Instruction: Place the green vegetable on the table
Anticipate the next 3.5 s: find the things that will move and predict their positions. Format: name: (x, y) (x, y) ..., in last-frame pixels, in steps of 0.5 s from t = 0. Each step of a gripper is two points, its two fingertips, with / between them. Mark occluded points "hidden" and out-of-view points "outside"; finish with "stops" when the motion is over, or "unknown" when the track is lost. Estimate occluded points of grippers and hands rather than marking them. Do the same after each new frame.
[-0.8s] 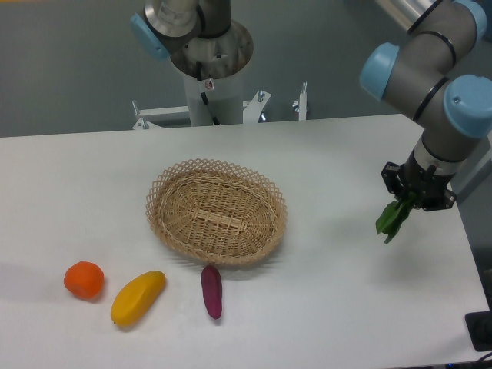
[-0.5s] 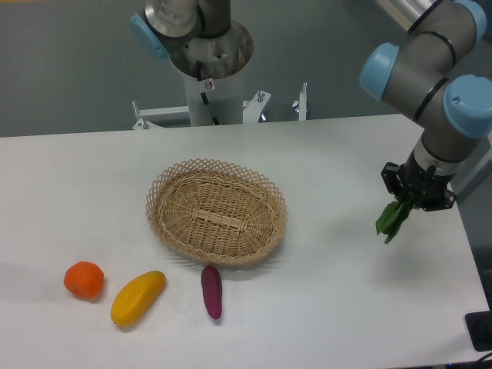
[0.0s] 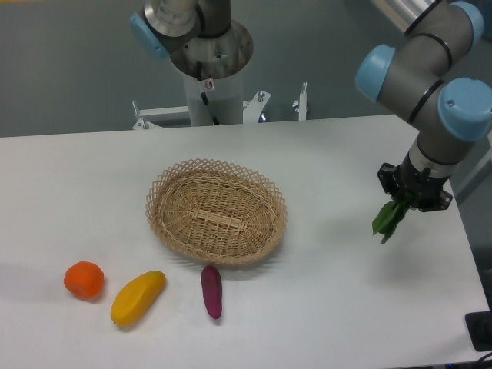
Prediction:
green bok choy: (392, 215) (364, 228) (336, 242) (322, 254) (326, 265) (328, 271) stops
gripper: (405, 209)/(397, 205) (372, 211)/(365, 207) (330, 234)/(320, 231) (348, 242)/(306, 231) (354, 241)/(311, 231) (388, 233)/(344, 221) (425, 216)/(382, 197) (443, 207)/(401, 185)

